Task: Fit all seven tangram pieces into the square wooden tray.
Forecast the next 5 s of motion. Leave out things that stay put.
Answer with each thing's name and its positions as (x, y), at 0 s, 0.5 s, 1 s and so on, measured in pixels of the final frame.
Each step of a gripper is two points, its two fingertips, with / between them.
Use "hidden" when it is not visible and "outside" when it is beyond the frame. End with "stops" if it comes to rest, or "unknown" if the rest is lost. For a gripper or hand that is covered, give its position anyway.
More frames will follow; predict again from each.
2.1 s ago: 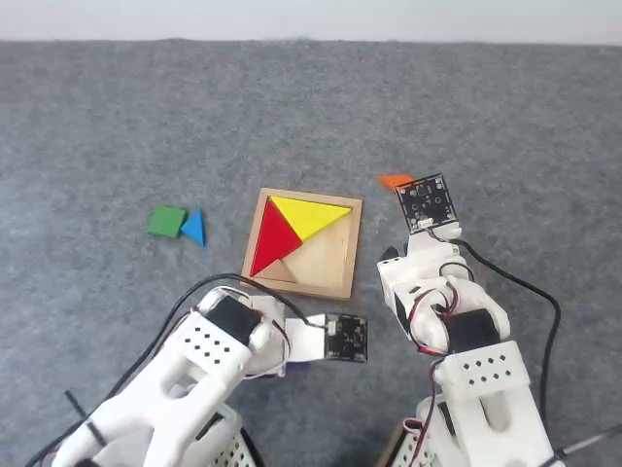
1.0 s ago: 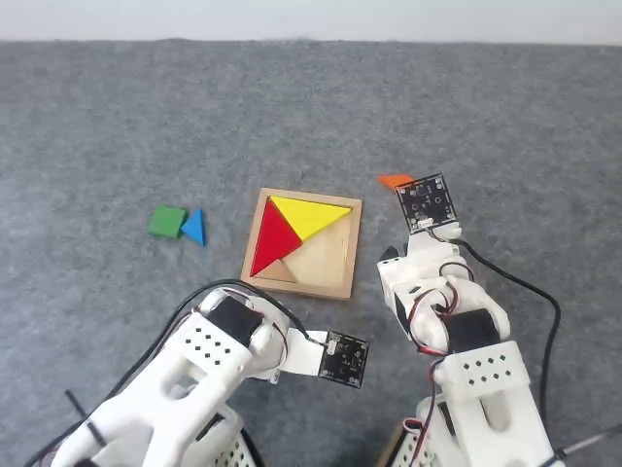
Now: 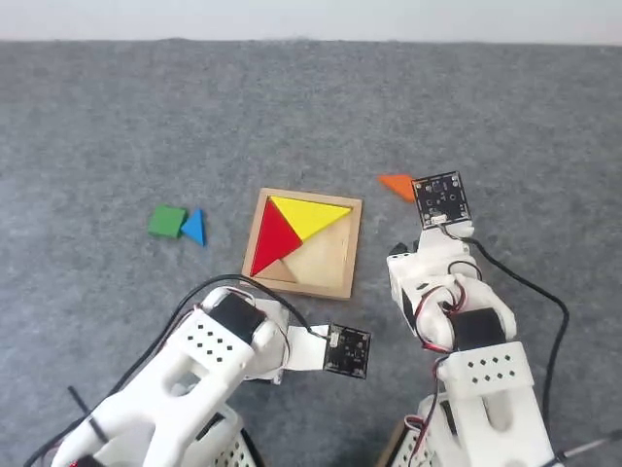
purple triangle: hidden (283, 376) (288, 361) hidden hidden hidden hidden hidden hidden (330, 273) (330, 273)
left gripper: (273, 347)/(269, 374) (275, 357)/(271, 383) (277, 351)/(277, 378) (246, 283)/(257, 306) (286, 254)/(303, 274) (304, 256)/(323, 275) (309, 257)/(331, 275) (316, 262)/(339, 282) (313, 259)/(339, 280) (272, 226)/(304, 237) (159, 186)/(174, 183)
right gripper: (400, 244)/(417, 241) (400, 244)/(417, 241) (400, 244)/(417, 241) (401, 244)/(418, 241) (401, 244)/(418, 241) (401, 244)/(418, 241) (401, 244)/(418, 241) (401, 244)/(418, 241) (402, 244)/(418, 241) (402, 243)/(420, 241) (336, 263)/(350, 254)

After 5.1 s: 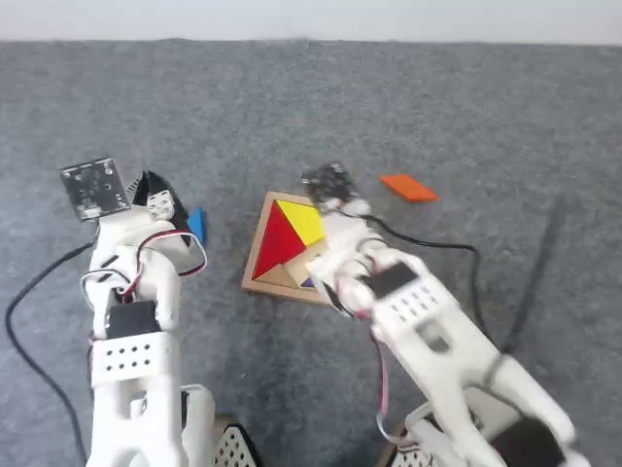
square wooden tray: (305, 250) (305, 250) (305, 250) (307, 254) (310, 260) stops
purple triangle: (330, 273) hidden (330, 274) (330, 284) (331, 293) stops
green square: hidden hidden hidden hidden hidden hidden hidden (167, 221) (167, 224) (164, 231) (162, 234)
left gripper: (136, 178)/(148, 172) (137, 172)/(146, 167) (137, 172)/(146, 167) (137, 172)/(146, 167) (137, 172)/(146, 167) (145, 177)/(155, 171) (160, 198)/(189, 194) (153, 212)/(184, 215) (151, 212)/(185, 223) (146, 218)/(173, 231) (145, 222)/(174, 240)
right gripper: (323, 267)/(336, 257) (318, 274)/(330, 265) (328, 250)/(342, 242) (333, 265)/(347, 258) (308, 281)/(320, 271) (316, 278)/(329, 267) (337, 282)/(349, 272) (346, 274)/(359, 265) stops

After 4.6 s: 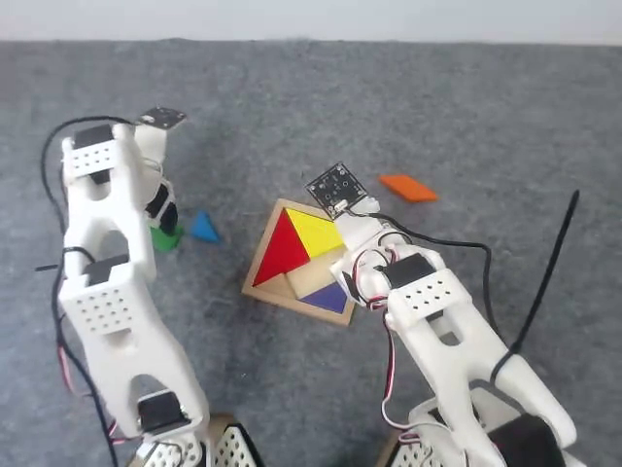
green square: (163, 233) (161, 234) (159, 236) (156, 239) (150, 233) (160, 224) (180, 216) hidden hidden hidden hidden
left gripper: (145, 219)/(171, 233) (145, 223)/(175, 242) (145, 225)/(177, 247) (144, 227)/(174, 248) (139, 222)/(168, 243) (149, 213)/(176, 235) (204, 214)/(230, 237) (277, 244)/(300, 267) (296, 259)/(319, 282) (295, 260)/(319, 284) (288, 252)/(314, 275)
right gripper: (346, 274)/(359, 265) (346, 274)/(359, 265) (346, 274)/(359, 265) (346, 274)/(359, 265) (346, 274)/(359, 265) (349, 272)/(362, 262) (375, 247)/(390, 241) (409, 214)/(426, 213) stops

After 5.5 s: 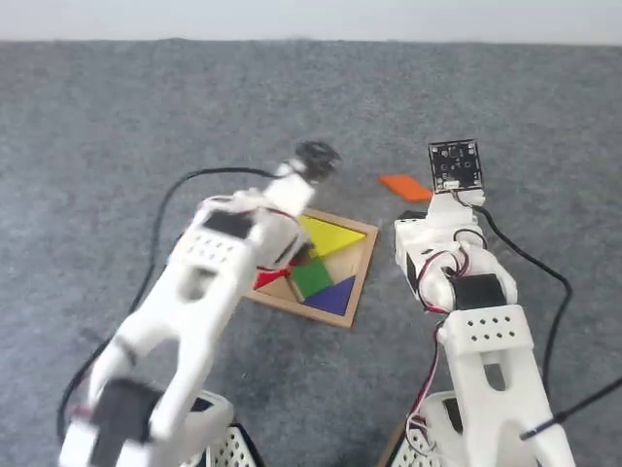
purple triangle: (333, 298) (333, 298) (333, 298) (333, 300) (333, 300) (333, 300) (339, 290) (346, 281) (352, 277) stops
left gripper: (276, 236)/(305, 258) (155, 162)/(165, 157) (150, 161)/(159, 157) (150, 161)/(159, 157) (150, 161)/(159, 157) (150, 161)/(159, 157) (150, 161)/(161, 156) (150, 160)/(162, 156) (156, 165)/(172, 162) (168, 190)/(192, 186) (181, 216)/(212, 211)
right gripper: (409, 212)/(427, 211) (342, 273)/(355, 264) (316, 287)/(328, 276) (316, 267)/(328, 256) (310, 288)/(322, 277) (353, 251)/(366, 244) (352, 243)/(366, 237) (351, 235)/(365, 230) (358, 229)/(372, 224) (382, 215)/(401, 211) (406, 201)/(431, 198)

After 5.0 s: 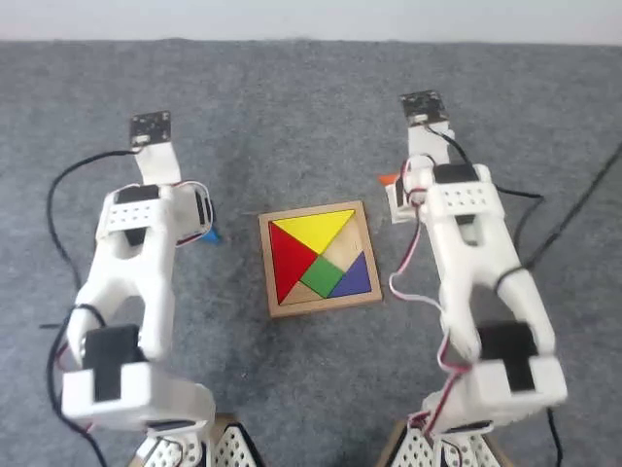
orange parallelogram: (408, 188) hidden hidden (410, 190) (412, 189) (402, 185) (359, 221) (342, 266) (343, 282) (340, 280) (337, 275)
left gripper: (181, 216)/(212, 211) (181, 217)/(212, 212) (182, 218)/(213, 213) (182, 218)/(213, 213) (182, 218)/(213, 213) (178, 218)/(209, 214) (175, 219)/(206, 214) (175, 219)/(206, 214) (175, 219)/(206, 214) (171, 220)/(202, 214) (165, 223)/(195, 215)
right gripper: (406, 201)/(431, 198) (402, 198)/(425, 187) (399, 195)/(420, 178) (401, 196)/(420, 180) (401, 194)/(421, 179) (391, 189)/(412, 177) (348, 225)/(369, 212) (332, 272)/(350, 256) (334, 290)/(351, 272) (335, 290)/(348, 269) (339, 288)/(346, 265)

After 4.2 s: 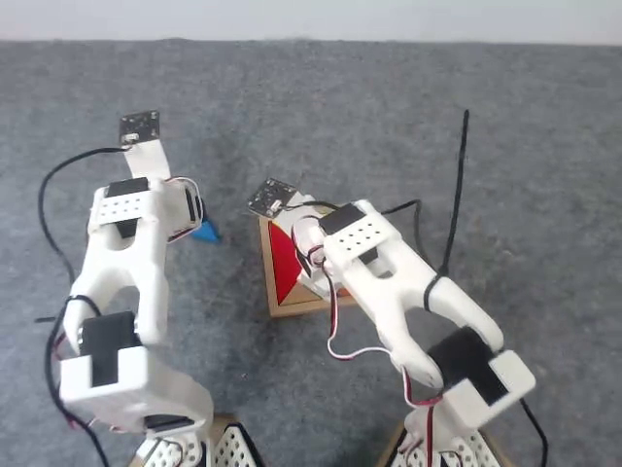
orange parallelogram: (342, 283) (339, 278) (335, 272) (333, 274) (331, 277) (329, 277) (326, 271) hidden hidden (320, 285) (322, 280)
left gripper: (175, 219)/(206, 214) (169, 221)/(199, 215) (162, 224)/(192, 215) stops
right gripper: (333, 291)/(350, 272) (337, 289)/(347, 268) (340, 287)/(345, 263) (341, 288)/(345, 263) (342, 289)/(345, 264) (340, 290)/(342, 266) (331, 289)/(331, 265) (326, 297)/(327, 273) stops

